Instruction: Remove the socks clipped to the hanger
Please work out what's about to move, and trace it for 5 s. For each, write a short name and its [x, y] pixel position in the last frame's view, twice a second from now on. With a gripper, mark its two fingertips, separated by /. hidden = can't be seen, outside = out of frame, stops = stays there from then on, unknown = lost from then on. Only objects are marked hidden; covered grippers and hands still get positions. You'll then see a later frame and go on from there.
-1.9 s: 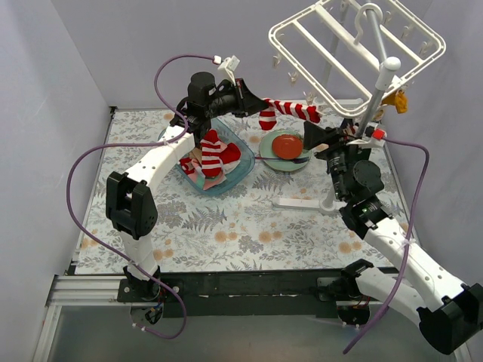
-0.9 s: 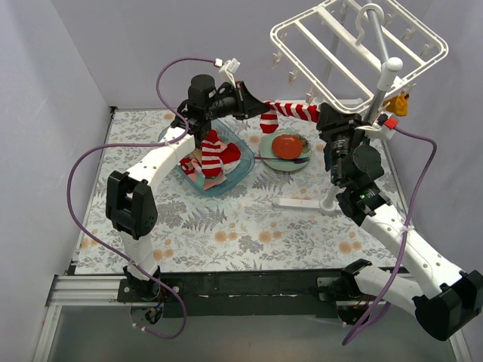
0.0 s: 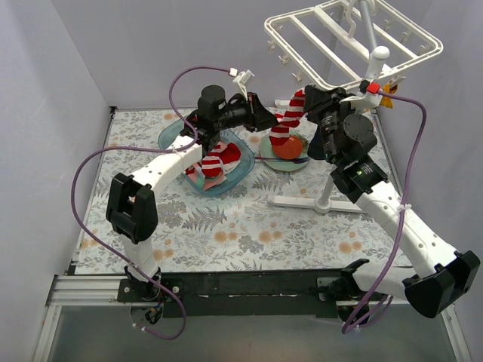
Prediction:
red and white striped sock: [289, 119] [285, 126] [279, 139] [284, 135] [290, 132] [292, 135] [294, 135] [297, 138] [300, 138] [300, 140] [301, 143]
navy blue sock: [319, 142] [326, 145] [325, 145] [325, 145] [326, 146] [326, 150] [333, 148] [339, 140] [334, 140] [331, 140] [339, 139]
mustard yellow sock: [388, 95] [393, 98] [395, 106] [394, 106] [393, 106] [390, 109] [392, 112] [395, 104] [388, 103] [389, 103] [393, 107]
white clip hanger: [353, 41] [358, 44] [361, 50] stops
robot's left gripper: [280, 120]/[282, 121] [270, 119]/[277, 125] [264, 119]/[272, 135] [273, 107]/[281, 124] [295, 111]/[303, 124] [300, 113]/[302, 115] [305, 111]/[306, 112] [307, 119]/[308, 120] [307, 127]/[308, 128] [302, 122]/[309, 129] [308, 98]/[318, 110]
robot's right gripper: [309, 86]/[312, 88] [307, 92]/[311, 94] [307, 94]/[311, 95] [306, 95]/[310, 96] [305, 96]/[308, 97] [296, 107]/[316, 109] [293, 138]/[315, 136] [284, 147]/[306, 145] [289, 144]/[296, 143] [287, 150]/[287, 150] [285, 157]/[285, 157]

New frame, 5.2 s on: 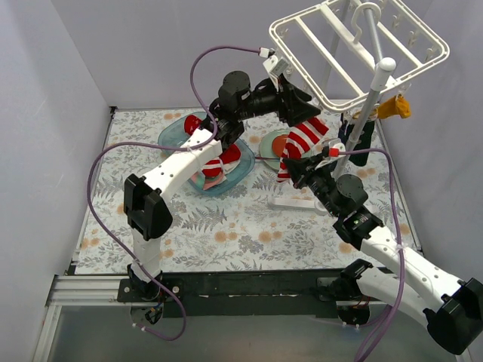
red and white striped sock: [301, 143] [298, 145] [295, 146] [292, 147] [291, 147] [290, 149] [282, 158] [255, 171] [224, 162] stops
navy blue sock: [343, 139] [339, 140] [333, 142] [327, 143] [327, 143] [328, 143] [328, 144] [326, 145] [326, 142] [326, 144] [319, 141]
green dotted sock: [360, 140] [355, 139] [351, 140] [348, 142] [347, 141] [348, 141] [350, 142] [349, 143] [347, 142] [348, 141] [343, 140]
mustard yellow sock: [394, 109] [391, 109] [390, 111] [389, 113] [386, 112] [386, 112] [386, 112] [386, 113] [388, 115] [388, 115] [382, 117]
robot's left gripper: [312, 99]/[321, 111] [308, 106]/[316, 115] [309, 102]/[316, 108] [307, 108]/[315, 112] [310, 109]/[314, 111] [312, 109]/[314, 110] [311, 107]/[314, 108] [311, 108]/[313, 109] [311, 106]/[314, 107] [309, 106]/[312, 107] [303, 99]/[306, 100]
robot's right gripper: [285, 158]/[285, 158] [281, 160]/[281, 160] [273, 164]/[273, 164] [271, 164]/[271, 164] [271, 164]/[271, 164] [271, 164]/[271, 164] [271, 172]/[271, 172] [243, 169]/[243, 169] [210, 158]/[211, 157] [212, 176]/[224, 167] [224, 185]/[238, 174]

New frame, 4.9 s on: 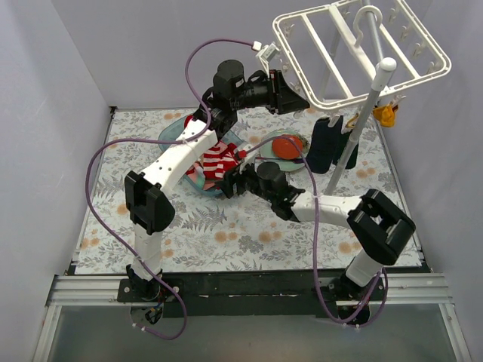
navy blue sock: [323, 145] [308, 131] [295, 120] [297, 120] [292, 121] [291, 121] [292, 125] [291, 127] [290, 128] [283, 126] [274, 129]
green dotted sock: [346, 142] [333, 137] [320, 129] [322, 128] [319, 128] [318, 128] [324, 130] [332, 131] [337, 133] [333, 132] [328, 130]
mustard yellow sock: [385, 115] [374, 122] [358, 126] [360, 125] [356, 125] [363, 126] [370, 124] [375, 119] [381, 118] [371, 119] [366, 121]
robot's left gripper: [306, 103]/[309, 104] [291, 87]/[295, 87] [280, 68]/[284, 68] [279, 65]/[282, 65] [279, 67]/[283, 67] [279, 67]/[283, 66] [279, 80]/[284, 80] [266, 99]/[274, 102] [263, 137]/[273, 143] [268, 136]/[276, 140] [264, 138]/[265, 138]
robot's right gripper: [216, 180]/[229, 169] [243, 170]/[261, 160] [279, 147]/[303, 144] [282, 135]/[306, 133] [280, 131]/[301, 129] [285, 133]/[285, 133] [284, 135]/[284, 135] [280, 135]/[280, 135] [275, 132]/[275, 132] [268, 129]/[268, 129] [263, 133]/[273, 130]

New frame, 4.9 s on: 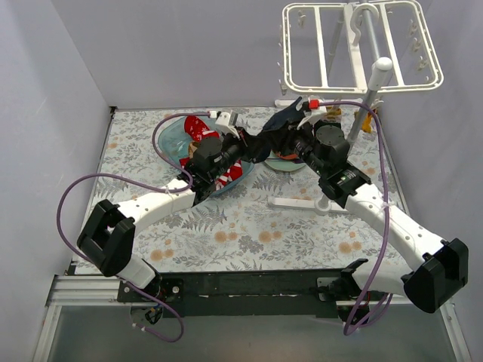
navy blue sock: [275, 129] [270, 126] [270, 125] [269, 126] [269, 126] [267, 132] [233, 131] [213, 148] stops
green dotted sock: [329, 130] [324, 129] [318, 131] hidden hidden hidden hidden hidden hidden [312, 137] [307, 137]
white clip hanger: [361, 47] [362, 48] [360, 49] [361, 48] [361, 48] [361, 48] [359, 48] [358, 49] [357, 50] [356, 50] [349, 56]
robot's left gripper: [265, 138]/[267, 138] [260, 137]/[261, 137] [260, 136]/[262, 136] [260, 138]/[262, 138] [260, 138]/[262, 138] [258, 137]/[260, 137] [228, 124]/[230, 124] [201, 154]/[202, 153] [191, 149]/[201, 142] [188, 133]/[203, 124] [251, 129]/[266, 136]
robot's right gripper: [264, 132]/[270, 130] [291, 129]/[309, 128] [285, 112]/[307, 113] [284, 100]/[305, 103] [289, 93]/[307, 96] [293, 92]/[297, 93] [288, 89]/[293, 89] [284, 91]/[289, 91] [283, 90]/[288, 91] [282, 89]/[286, 89] [272, 83]/[276, 83]

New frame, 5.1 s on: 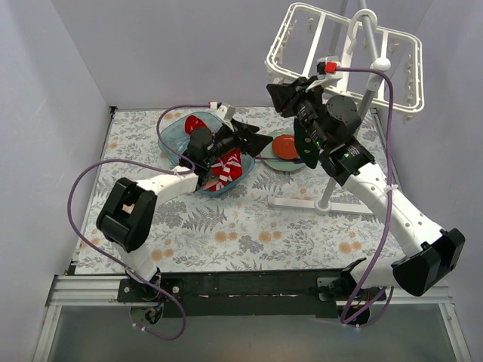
green dotted sock: [306, 137] [303, 136] [303, 139] [301, 138] [298, 137] [292, 144] [285, 148] [285, 144] [282, 145] [282, 143] [286, 141]
white clip hanger: [347, 58] [346, 60] [346, 60] [350, 59] [355, 59] [358, 59] stops
robot's left gripper: [260, 129]/[273, 138] [288, 131]/[296, 144] [299, 137]/[305, 151] [300, 145]/[301, 146] [291, 141]/[292, 142] [283, 149]/[283, 150] [277, 148]/[276, 148] [273, 147]/[272, 147] [271, 146]/[270, 147] [269, 145]/[269, 146] [271, 142]/[271, 143]
robot's right gripper: [269, 85]/[273, 84] [266, 86]/[271, 86] [266, 88]/[271, 87] [267, 88]/[271, 87] [269, 95]/[281, 93] [262, 106]/[281, 96] [269, 112]/[288, 97] [283, 144]/[298, 134] [281, 154]/[297, 148] [277, 160]/[282, 157] [280, 159]/[280, 159]

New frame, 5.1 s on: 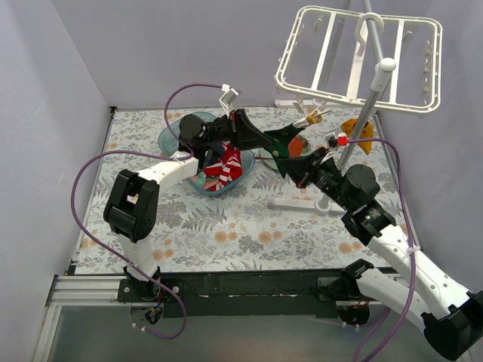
green dotted sock: [287, 141] [294, 148] [297, 152] [299, 153] [300, 154] [299, 155] [298, 154] [298, 152] [295, 148] [292, 147] [291, 146]
robot's left gripper: [272, 142]/[272, 143] [277, 139]/[278, 143] [283, 127]/[286, 131] [300, 132]/[305, 139] [306, 135]/[315, 145] [310, 138]/[318, 150] [313, 141]/[314, 142] [312, 136]/[313, 137] [311, 134]/[312, 135] stops
robot's right gripper: [280, 159]/[280, 159] [281, 167]/[281, 167] [278, 176]/[278, 176] [278, 178]/[278, 178] [277, 179]/[277, 179] [275, 179]/[275, 179] [276, 177]/[276, 177] [284, 174]/[294, 168] [311, 142]/[330, 141] [312, 120]/[332, 124] [315, 102]/[336, 108]

